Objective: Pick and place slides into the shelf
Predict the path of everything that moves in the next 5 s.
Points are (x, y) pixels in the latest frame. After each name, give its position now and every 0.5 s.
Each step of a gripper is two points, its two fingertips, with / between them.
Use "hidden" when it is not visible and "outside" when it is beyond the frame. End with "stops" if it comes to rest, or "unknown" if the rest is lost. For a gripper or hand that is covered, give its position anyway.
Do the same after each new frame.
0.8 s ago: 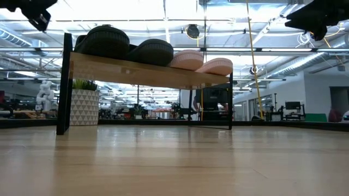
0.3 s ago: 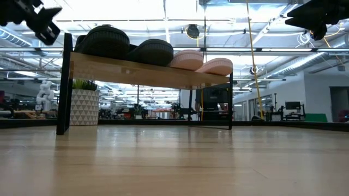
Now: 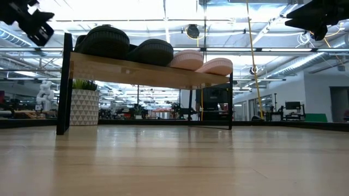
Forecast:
robot's left gripper: (53, 17)/outside (46, 20)/(29, 1) (40, 22)/outside (18, 21)/outside (18, 25)/outside (19, 32)/outside (17, 35)/outside (26, 40)/outside (30, 40)/(1, 25) (12, 42)/outside (9, 41)/outside
robot's right gripper: (286, 16)/(285, 22) (286, 17)/(285, 23) (286, 17)/(285, 23) (286, 17)/(285, 23) (287, 24)/(286, 30) (275, 48)/(274, 53) (275, 56)/(272, 63) (271, 60)/(268, 66) (268, 78)/(266, 82) (264, 66)/(262, 70) (264, 63)/(262, 67)

